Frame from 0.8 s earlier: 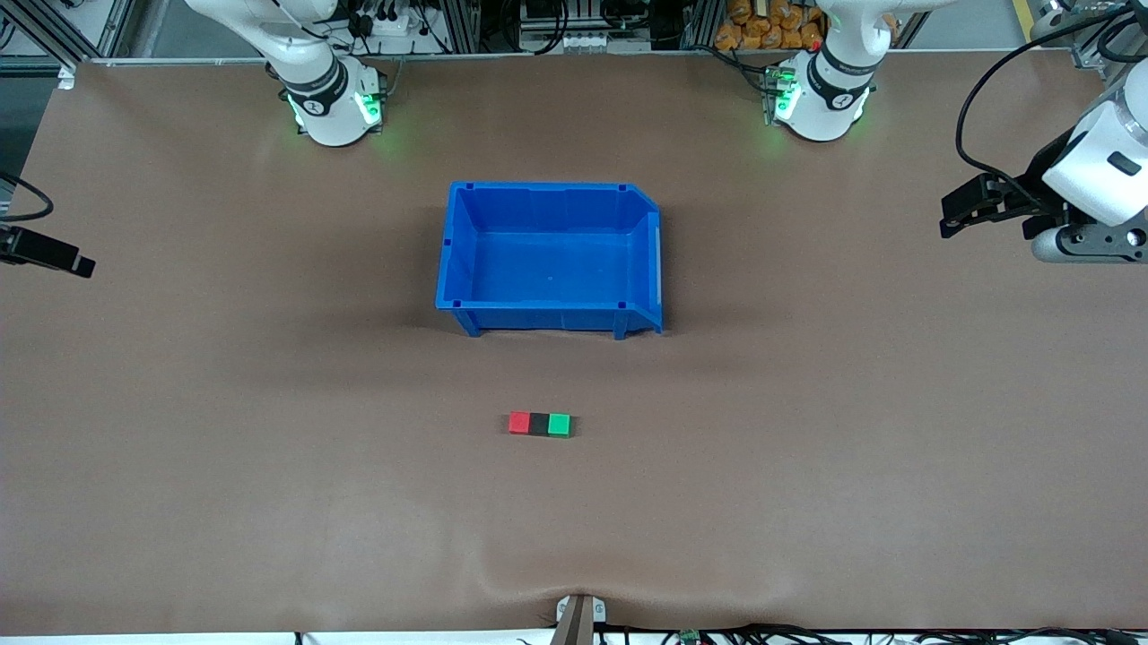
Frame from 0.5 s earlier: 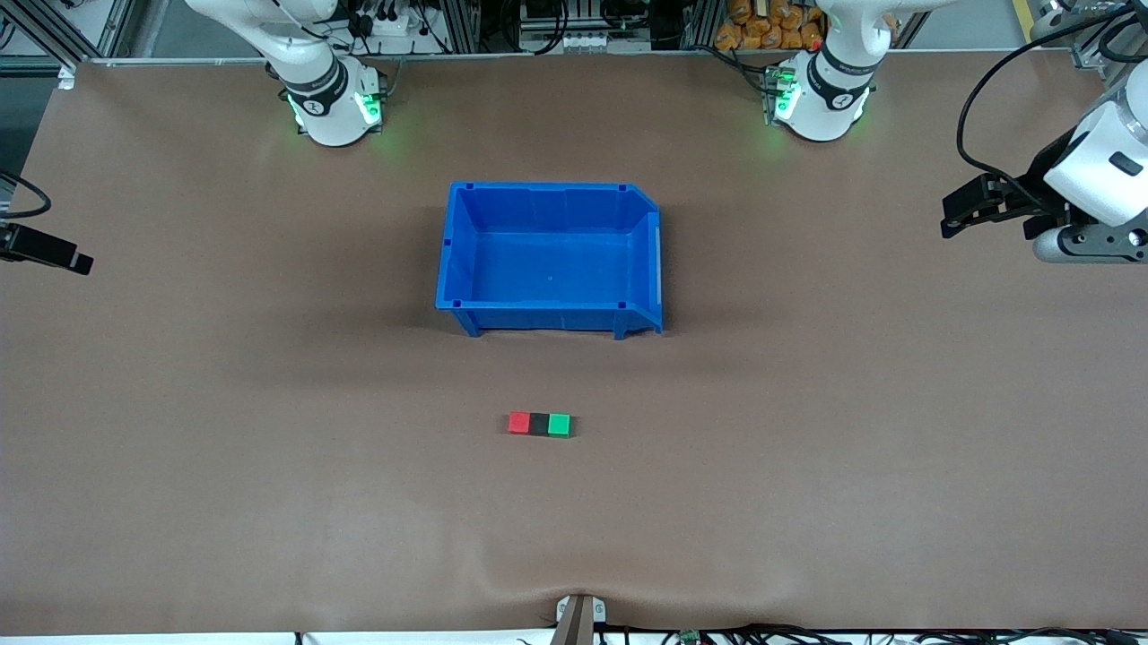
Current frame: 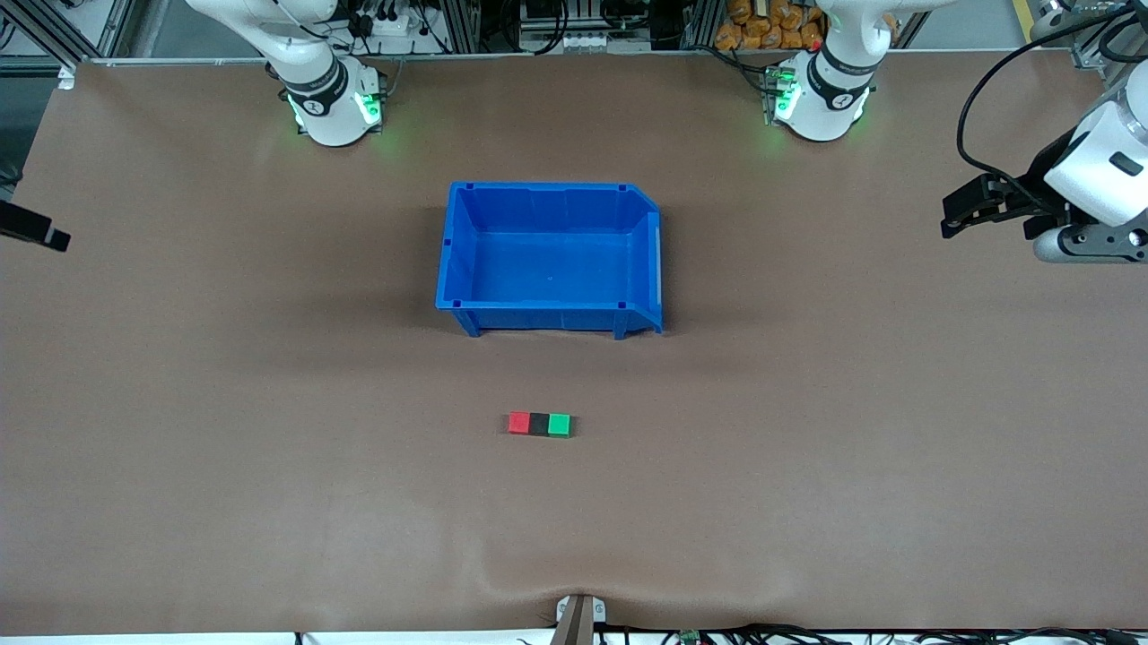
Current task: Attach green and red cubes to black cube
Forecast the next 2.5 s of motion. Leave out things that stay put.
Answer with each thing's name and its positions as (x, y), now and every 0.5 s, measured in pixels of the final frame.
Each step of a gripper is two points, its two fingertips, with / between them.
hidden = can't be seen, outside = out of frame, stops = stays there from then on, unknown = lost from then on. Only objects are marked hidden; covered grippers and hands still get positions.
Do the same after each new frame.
robot's right gripper: outside/(66, 244) (4, 195)/(74, 205) (16, 189)/(87, 196) (27, 191)/(98, 197) stops

